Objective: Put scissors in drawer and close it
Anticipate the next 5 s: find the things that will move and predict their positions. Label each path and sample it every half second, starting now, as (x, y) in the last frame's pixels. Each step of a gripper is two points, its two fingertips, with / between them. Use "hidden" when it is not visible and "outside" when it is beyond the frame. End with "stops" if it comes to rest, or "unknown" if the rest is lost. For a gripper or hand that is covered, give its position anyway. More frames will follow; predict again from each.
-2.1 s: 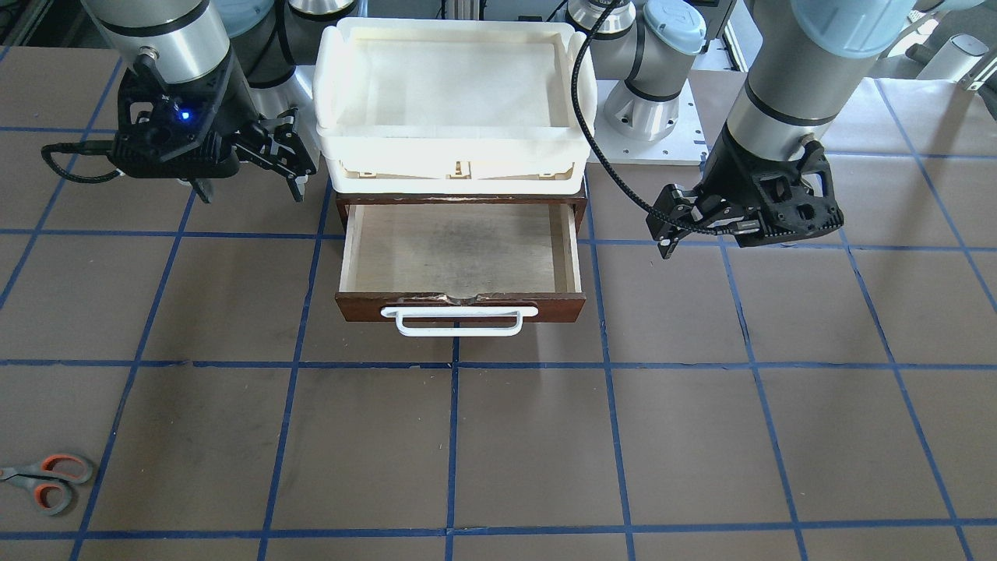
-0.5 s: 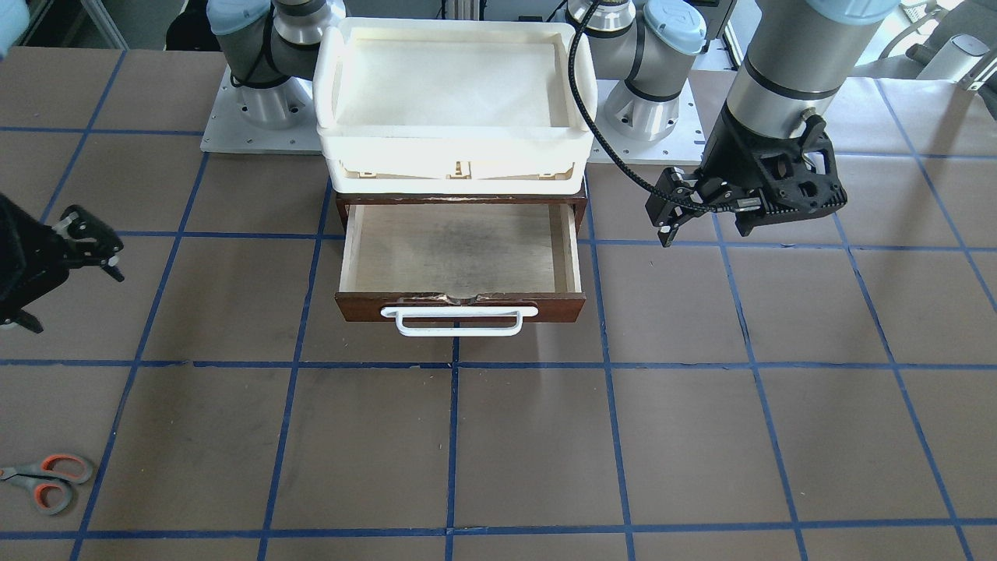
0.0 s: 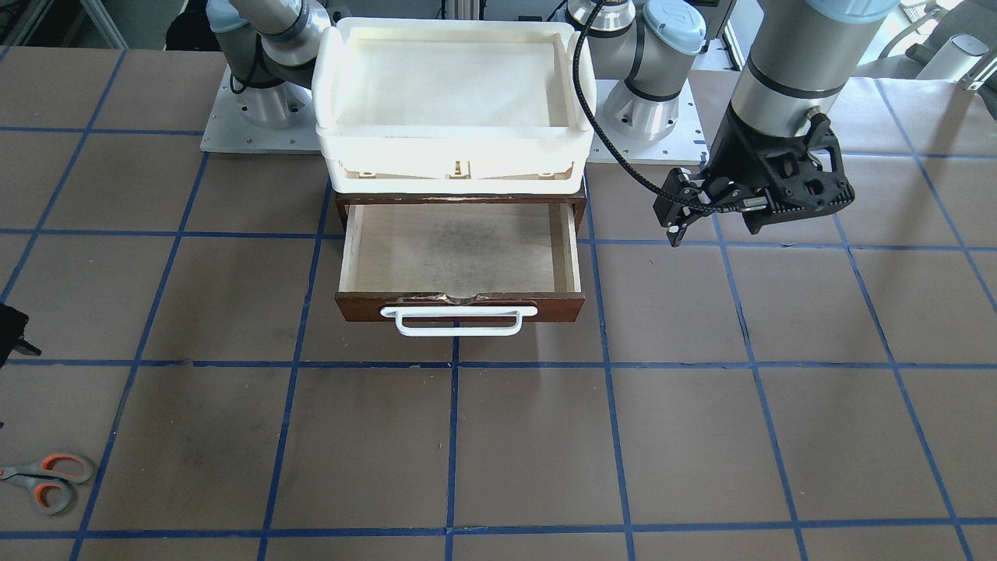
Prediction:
orange-handled scissors: (22, 478) (22, 478) (23, 477) (25, 473) (28, 469) (24, 459) (8, 438) (128, 375) (306, 295) (399, 269) (456, 256)
robot's left gripper: (746, 232)/(675, 244) (748, 237)/(677, 249) (747, 238)/(676, 250) (748, 249)/(677, 261) (727, 257)/(657, 266) (739, 256)/(669, 266) (741, 245)/(671, 256) (734, 244)/(664, 255) (730, 241)/(661, 250) (728, 236)/(660, 246) (728, 232)/(659, 242)
robot's right gripper: (27, 374)/outside (45, 417)/(26, 479) (43, 432)/(20, 495) (41, 443)/(17, 506) (36, 443)/(15, 500) (28, 459)/(19, 484) outside (61, 377)/(44, 407) (304, 283)/(295, 308) (432, 242)/(427, 263) (457, 245)/(453, 265)

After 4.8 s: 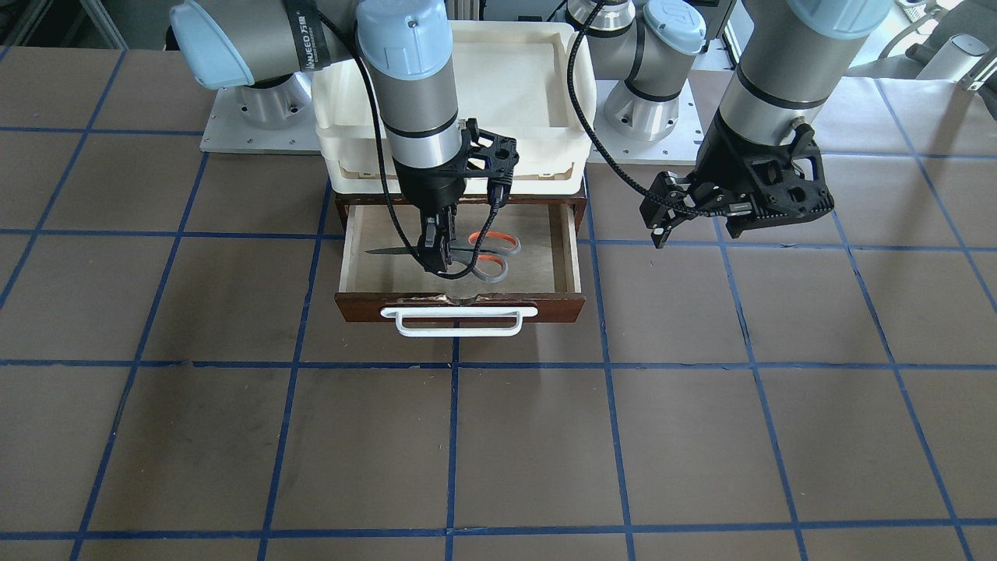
orange-handled scissors: (455, 252) (459, 261) (462, 269) stops
robot's left gripper: (727, 233)/(659, 243) (728, 232)/(659, 241) (727, 227)/(659, 237) (727, 229)/(658, 239) (727, 229)/(659, 239) (732, 228)/(665, 239) (728, 239)/(661, 249) (717, 236)/(647, 245) (666, 266)/(594, 272) (592, 320)/(523, 326) (544, 351)/(480, 358)
robot's right gripper: (450, 245)/(446, 265) (461, 247)/(458, 266) (465, 252)/(461, 272) (469, 232)/(460, 282) (403, 229)/(378, 287) (278, 218)/(205, 262) (249, 195)/(158, 205) (239, 173)/(147, 169) (250, 178)/(159, 177) (240, 168)/(151, 161) (241, 169)/(153, 162)

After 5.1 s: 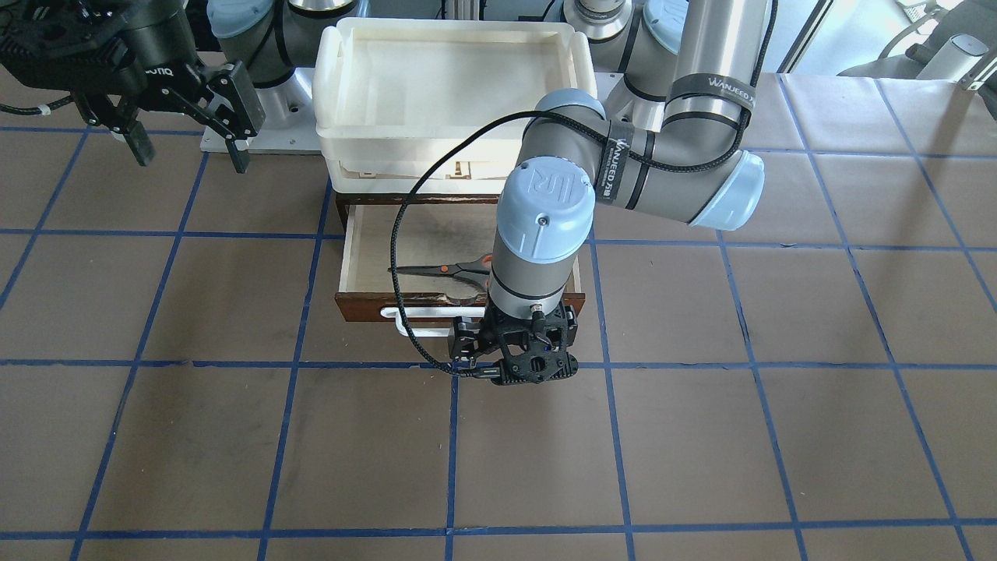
orange-handled scissors: (464, 273) (464, 273) (464, 273) (464, 268) (464, 259) (464, 251) hidden hidden hidden hidden hidden
wooden drawer with white handle: (460, 265) (460, 265) (460, 265) (460, 261) (461, 252) (461, 244) (458, 229) (456, 219) stops
robot's left gripper: (540, 353)/(476, 361) (525, 362)/(464, 370) (520, 354)/(460, 362) (520, 337)/(460, 346) (522, 319)/(462, 331) (525, 305)/(466, 318) (517, 288)/(460, 302) (515, 274)/(459, 287) (517, 286)/(460, 300) (514, 299)/(455, 313) (511, 280)/(454, 293)

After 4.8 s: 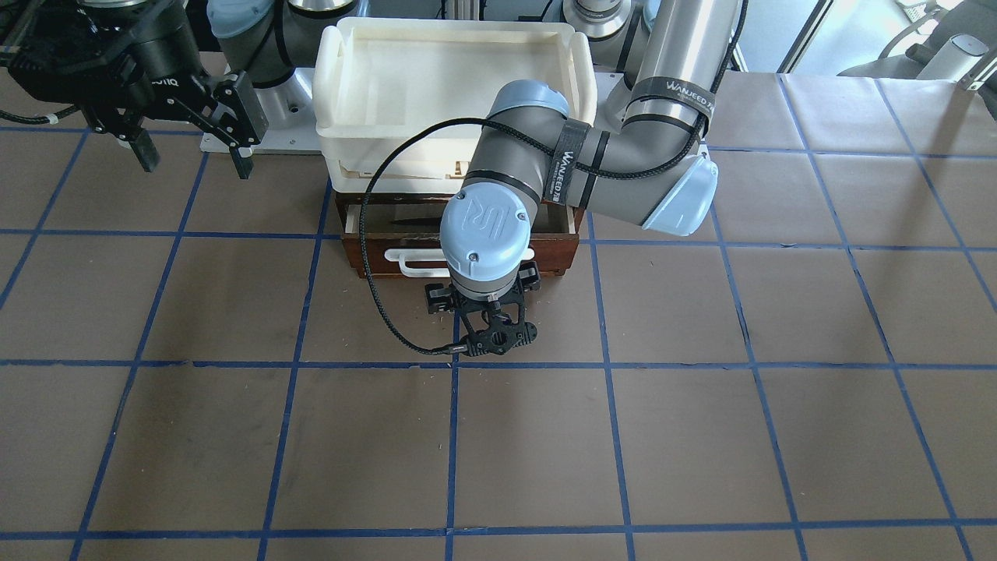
wooden drawer with white handle: (460, 218) (460, 208) (460, 203) stops
robot's left gripper: (512, 287)/(454, 301) (512, 267)/(455, 280) (510, 254)/(453, 267) (509, 249)/(453, 262) (513, 250)/(457, 262) (522, 280)/(462, 294) (582, 332)/(513, 343) (688, 325)/(611, 329) (766, 267)/(685, 268) (752, 230)/(676, 231) (754, 227)/(678, 229)

